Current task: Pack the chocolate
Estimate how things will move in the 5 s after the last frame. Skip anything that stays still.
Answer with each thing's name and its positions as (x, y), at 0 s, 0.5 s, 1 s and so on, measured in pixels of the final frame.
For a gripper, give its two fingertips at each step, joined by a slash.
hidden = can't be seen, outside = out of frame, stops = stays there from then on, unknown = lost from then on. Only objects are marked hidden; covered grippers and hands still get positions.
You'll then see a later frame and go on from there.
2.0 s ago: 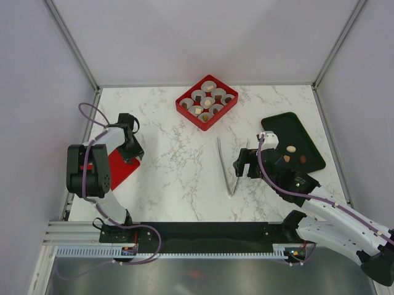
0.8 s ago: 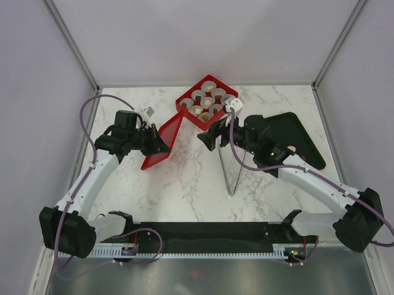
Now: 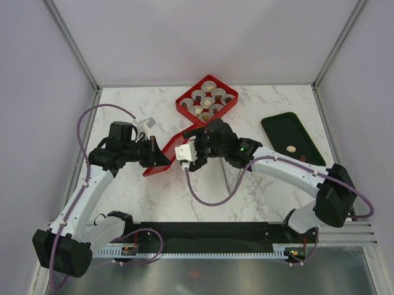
red square lid: (171, 150) (170, 151) (163, 151) (160, 133) (196, 85) (189, 85) (202, 84) (205, 88) (205, 92) (206, 95) (206, 96)
robot's left gripper: (170, 162)/(170, 162) (170, 164)/(170, 164) (163, 153)/(169, 152) (131, 89)/(152, 84) (136, 93)/(156, 86) (152, 98)/(169, 91) (167, 106)/(181, 99) (172, 105)/(184, 99) stops
robot's right gripper: (188, 156)/(184, 136) (185, 158)/(178, 144) (176, 150)/(175, 148) (182, 141)/(182, 139) (204, 95)/(206, 94) (196, 92)/(197, 92) (208, 89)/(209, 90) (210, 92)/(211, 93) (214, 95)/(214, 96) (213, 98)/(213, 100) (215, 101)/(215, 102)

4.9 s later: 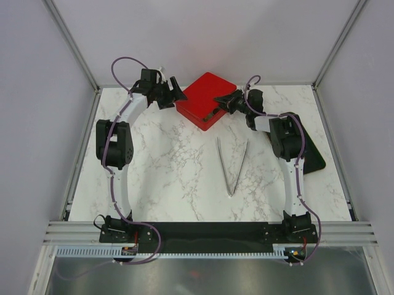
red square lid: (206, 96) (207, 98) (211, 99) (212, 100) (212, 100) (212, 100) (211, 99) (211, 98) (211, 98) (207, 102) (206, 105)
robot's right gripper: (215, 100)/(215, 101) (217, 104)/(217, 105) (220, 105)/(220, 106) (227, 104)/(227, 107) (238, 106)/(240, 112) (236, 97)/(238, 103) (234, 100)/(237, 106) (235, 100)/(237, 104) (235, 100)/(237, 104) (230, 104)/(231, 107) (230, 105)/(230, 107)

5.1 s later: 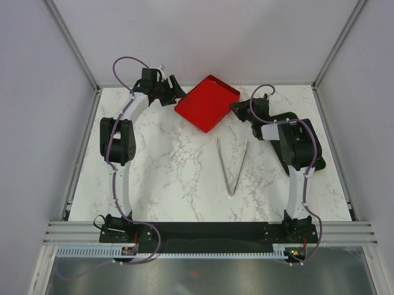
red square lid: (206, 105) (209, 103) (209, 101) (209, 100) stops
robot's left gripper: (176, 102)/(187, 96) (175, 104)/(186, 98) (175, 105)/(185, 99) (176, 105)/(185, 100) (179, 110)/(185, 107) (180, 103)/(184, 101) (180, 103)/(184, 100) (173, 104)/(181, 100) (171, 104)/(181, 99) (173, 106)/(183, 101) (173, 108)/(184, 103)
robot's right gripper: (231, 105)/(232, 107) (233, 103)/(234, 105) (234, 99)/(234, 100) stops

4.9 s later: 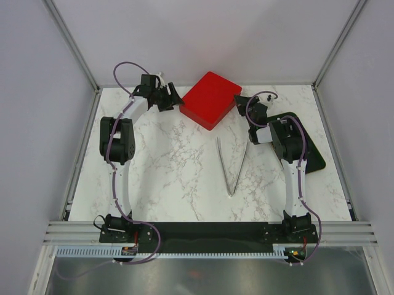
robot's right gripper: (234, 96)/(235, 97) (235, 97)/(235, 98) (235, 98)/(235, 99) (234, 94)/(236, 97) (233, 91)/(236, 97) (233, 90)/(236, 94) (233, 91)/(235, 94) (230, 96)/(231, 97) (228, 95)/(229, 97) (228, 90)/(236, 99) (225, 82)/(235, 87)

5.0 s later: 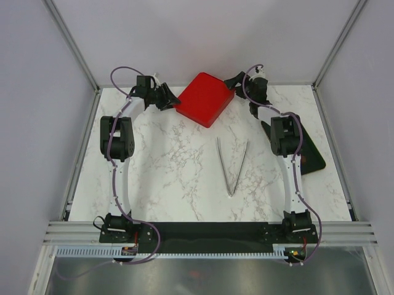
red square lid: (204, 97) (204, 97) (200, 100) (195, 100) stops
red chocolate box: (205, 101) (204, 102) (200, 104) (195, 104) stops
robot's left gripper: (176, 106)/(181, 103) (174, 106)/(180, 102) (170, 107)/(177, 102) (168, 97)/(174, 93) (174, 102)/(179, 98) (174, 102)/(179, 98) (177, 101)/(182, 98) (179, 102)/(184, 98) (177, 103)/(182, 99) (175, 106)/(180, 102) (174, 108)/(180, 104)
robot's right gripper: (225, 83)/(235, 88) (227, 88)/(231, 89) (225, 93)/(228, 94) (221, 96)/(222, 97) (221, 97)/(222, 98) (226, 91)/(227, 93) (211, 78)/(211, 78) (207, 87)/(207, 87) (218, 79)/(218, 79) (202, 84)/(202, 84) (206, 87)/(206, 87)

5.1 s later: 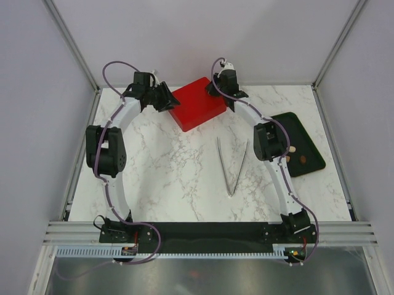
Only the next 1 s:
robot's left gripper: (174, 107)/(180, 104) (161, 98)/(174, 95) (164, 135)/(179, 134)
robot's right gripper: (207, 88)/(207, 88) (222, 76)/(238, 79) (237, 130)/(254, 132)

